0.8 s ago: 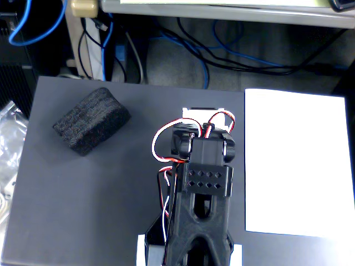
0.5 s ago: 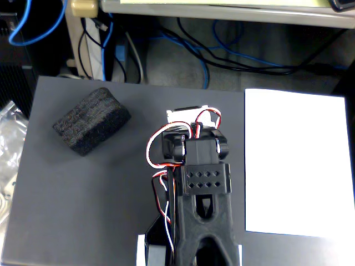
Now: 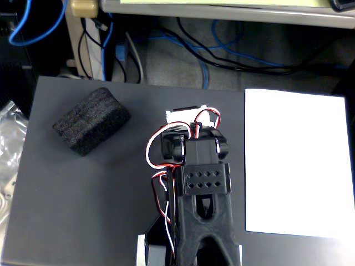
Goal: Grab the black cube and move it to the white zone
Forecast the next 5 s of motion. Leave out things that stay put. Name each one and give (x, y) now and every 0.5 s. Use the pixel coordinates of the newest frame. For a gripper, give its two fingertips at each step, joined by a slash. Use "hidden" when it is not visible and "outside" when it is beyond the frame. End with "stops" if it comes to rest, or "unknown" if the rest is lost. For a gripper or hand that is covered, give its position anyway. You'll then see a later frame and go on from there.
black foam block: (92, 121) (92, 121) (92, 121) (92, 121) (92, 121) (92, 121) (92, 121) (92, 121) (92, 121) (95, 129) (136, 104)
white robot gripper: (190, 137)/(189, 132) (190, 137)/(189, 132) (190, 137)/(190, 132) (194, 88)/(194, 83) (196, 44)/(196, 38) (160, 64)/(158, 58) (113, 105)/(109, 98) (113, 123)/(97, 103) (124, 122)/(95, 84) (130, 140)/(98, 98) (162, 121)/(141, 79)

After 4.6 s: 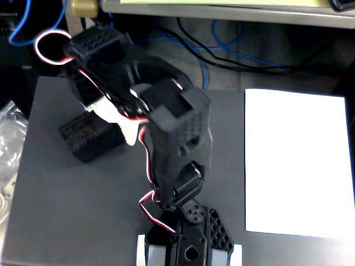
black foam block: (96, 131) (145, 97) (195, 63) (261, 53) hidden (300, 125) (298, 127) (313, 140) (316, 144) stops
white robot gripper: (131, 145)/(98, 102) (170, 116)/(151, 73) (208, 87)/(204, 44) (265, 93)/(290, 56) (307, 126)/(344, 106) (290, 138)/(323, 117) (285, 143)/(318, 121) (285, 144)/(336, 110) (276, 100)/(312, 64) (267, 56)/(280, 29) (248, 66)/(252, 56)

